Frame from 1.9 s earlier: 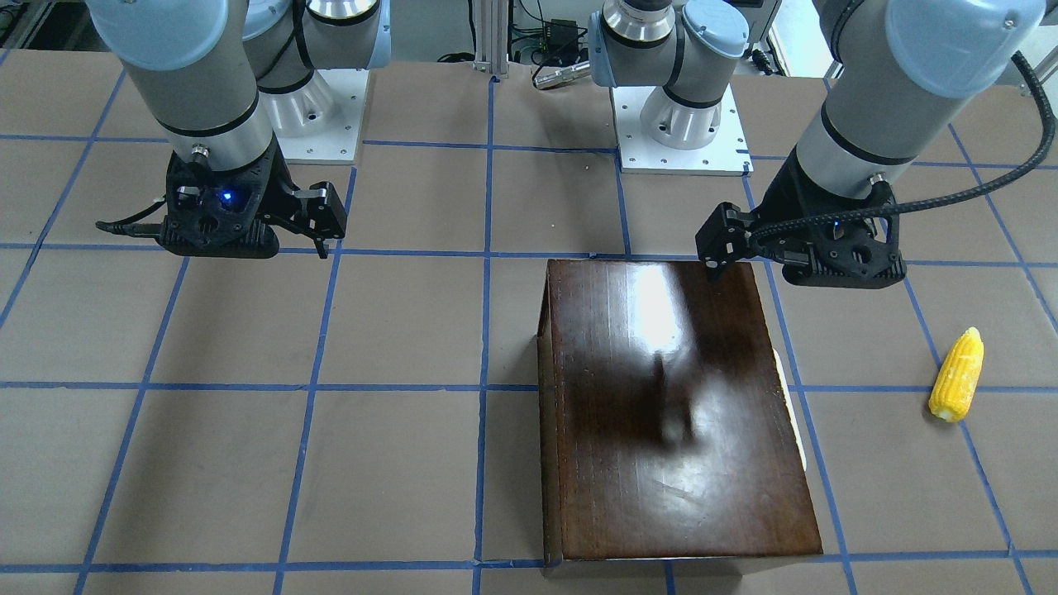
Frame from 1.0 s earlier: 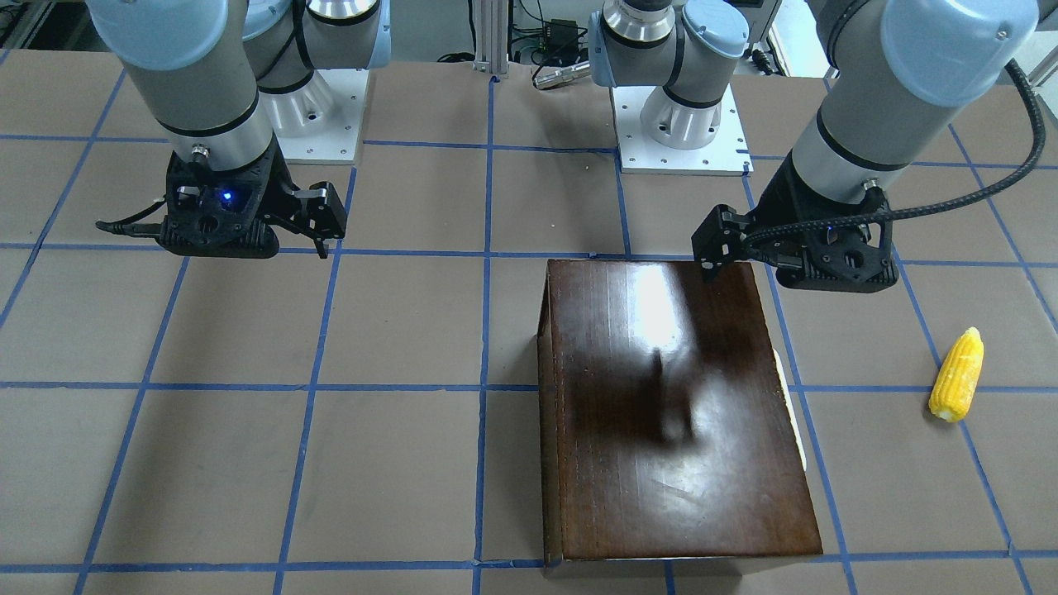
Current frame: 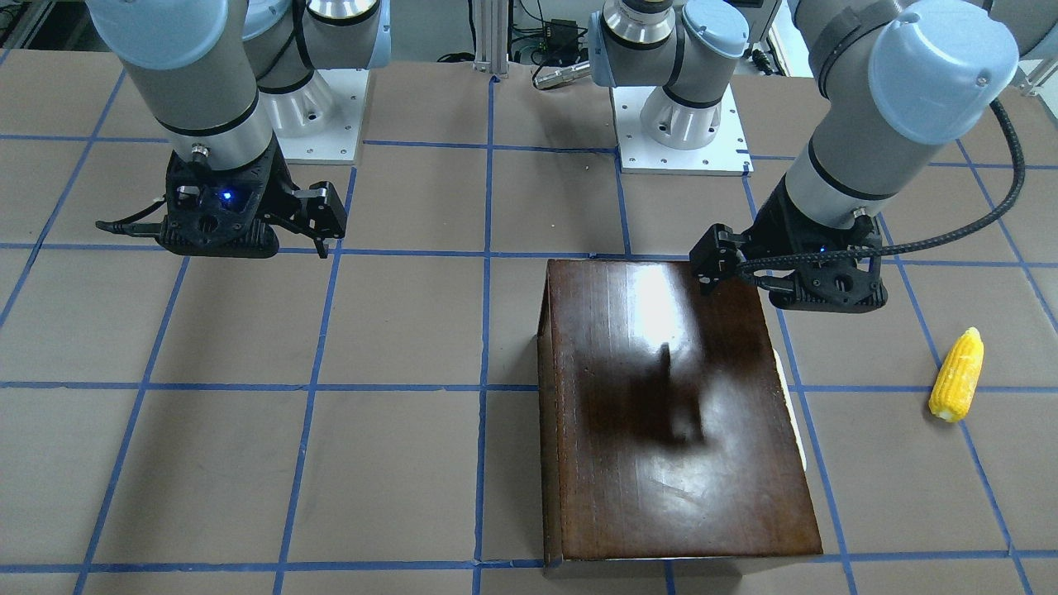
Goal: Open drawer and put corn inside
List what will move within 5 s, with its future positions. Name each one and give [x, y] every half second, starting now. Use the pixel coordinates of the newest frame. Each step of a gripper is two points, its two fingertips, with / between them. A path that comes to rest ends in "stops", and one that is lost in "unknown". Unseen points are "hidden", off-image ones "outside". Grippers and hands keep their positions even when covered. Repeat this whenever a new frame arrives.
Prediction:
robot's left gripper: [780, 293]/[704, 290] [782, 291]/[705, 288] [790, 284]/[712, 281] [792, 282]/[713, 279] [789, 288]/[712, 285] [809, 294]/[733, 294] [846, 299]/[770, 302] [901, 306]/[825, 305] [917, 311]/[842, 309] [917, 337]/[843, 335] [918, 352]/[844, 350]

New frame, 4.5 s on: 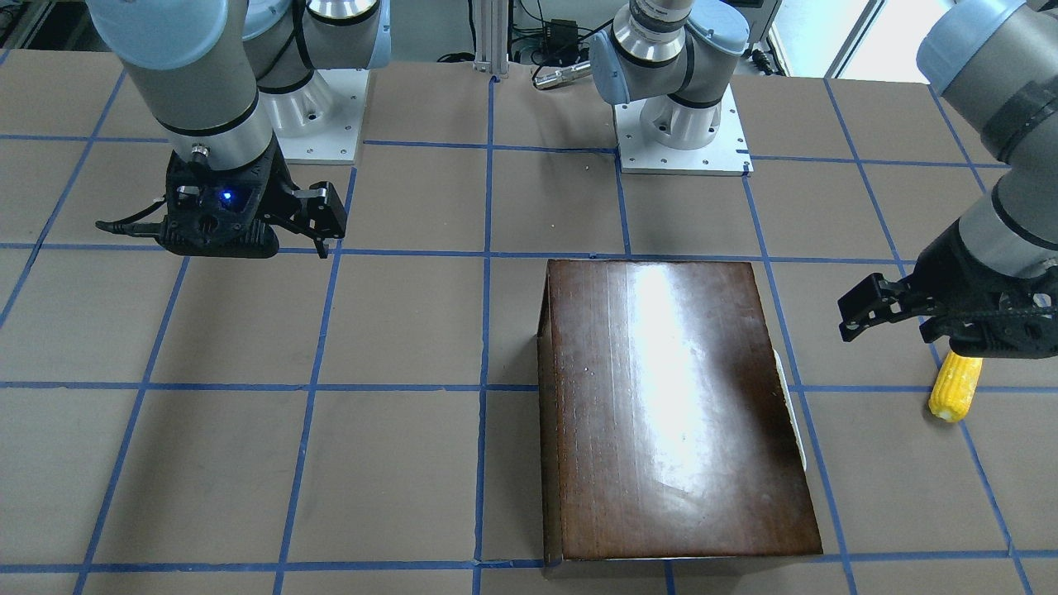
robot's left gripper: [917, 336]/[844, 335] [918, 351]/[844, 350] [919, 358]/[845, 357] [930, 371]/[861, 365] [905, 412]/[845, 402] [869, 438]/[815, 423] [846, 446]/[796, 430] [827, 446]/[776, 429] [825, 444]/[776, 428] [819, 435]/[772, 420] [822, 430]/[774, 415]

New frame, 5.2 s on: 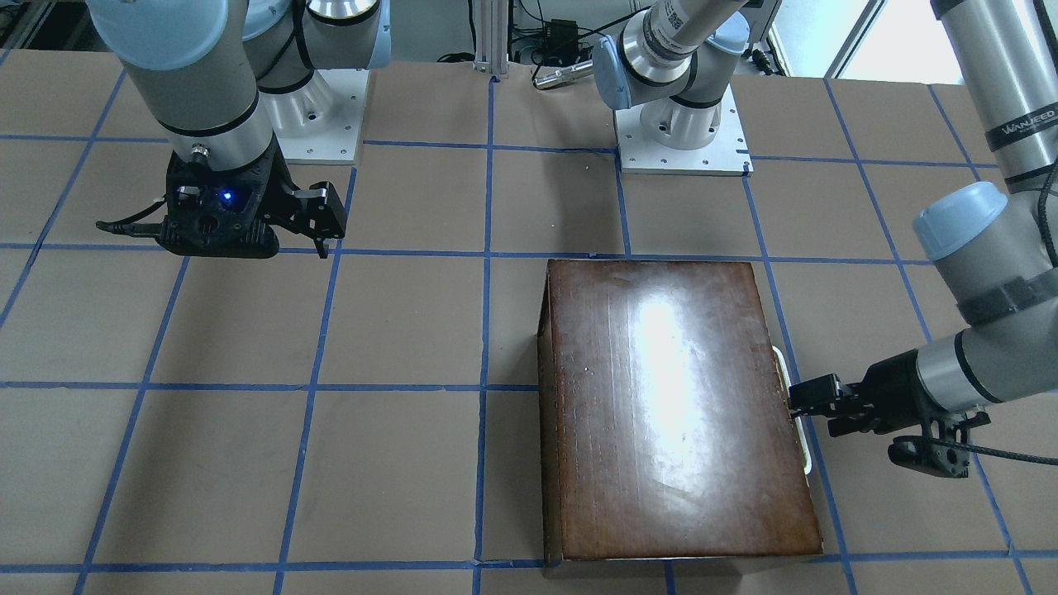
wooden drawer with white handle: [754, 408] [762, 408] [773, 408] [784, 408] [793, 408] [800, 408] [806, 408] [809, 409] [813, 410] [820, 410] [827, 410]
robot's left gripper: [825, 429]/[776, 415] [842, 429]/[790, 416] [858, 429]/[806, 415] [868, 428]/[817, 413] [877, 427]/[825, 411] [888, 426]/[836, 409] [898, 429]/[845, 410] [902, 428]/[850, 410] [908, 431]/[855, 411] [918, 430]/[867, 411] [923, 430]/[871, 410]

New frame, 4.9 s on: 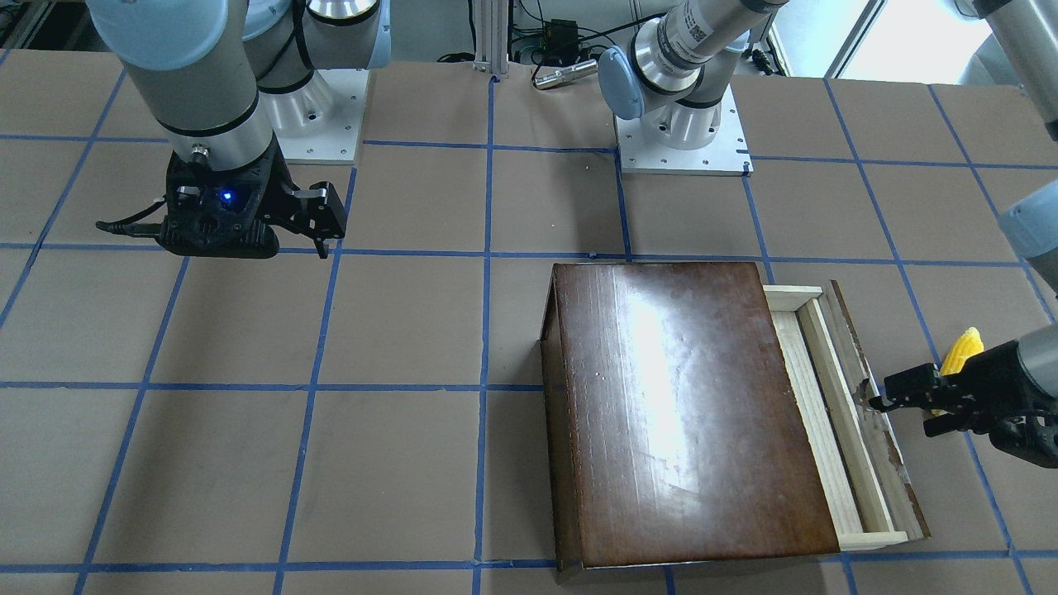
yellow corn cob: [955, 375] [955, 375] [955, 375] [955, 375] [955, 375] [955, 375] [955, 375] [955, 375] [964, 378] [977, 382] [1018, 379]
robot's left gripper: [921, 430]/[870, 410] [938, 430]/[884, 411] [947, 428]/[892, 408] [983, 406]/[924, 388] [1040, 383]/[975, 361] [1038, 377]/[977, 344] [996, 381]/[941, 346] [985, 390]/[933, 354] [976, 395]/[931, 363] [983, 392]/[959, 376] [1037, 395]/[1007, 380]

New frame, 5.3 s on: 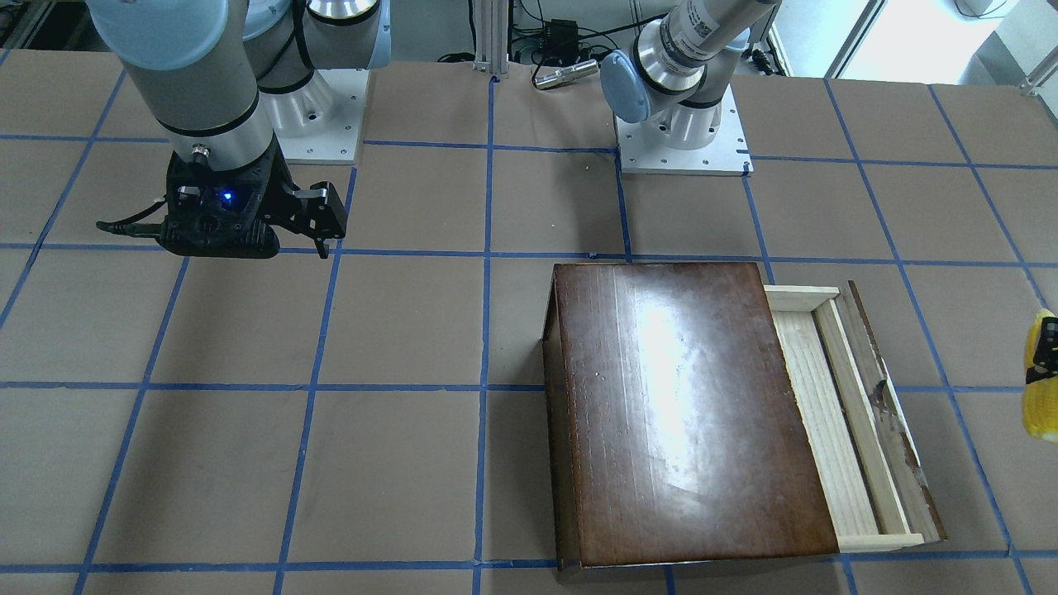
yellow corn cob: [1043, 377] [1007, 373] [960, 379] [907, 390] [854, 401] [844, 409] [838, 416] stops
robot's left gripper: [1052, 389]/[1026, 379] [1010, 380]/[986, 375] [914, 393]/[893, 393] [870, 401]/[850, 400] [846, 415]/[828, 414] [853, 418]/[820, 417] [884, 415]/[819, 412] [889, 405]/[821, 401] [872, 370]/[795, 365] [802, 340]/[721, 329] [758, 307]/[676, 300]

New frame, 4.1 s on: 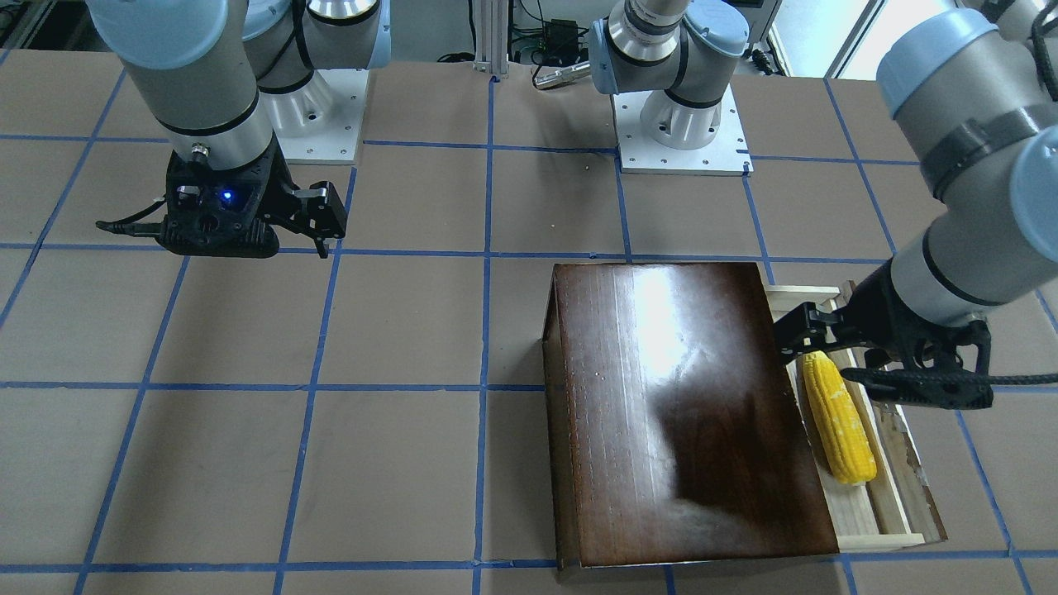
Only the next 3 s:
robot's left gripper: [863, 365]/[784, 358] [788, 334]/[706, 324] [759, 302]/[677, 295] [768, 300]/[690, 295] [770, 289]/[694, 283] [767, 276]/[690, 270] [766, 267]/[688, 259]

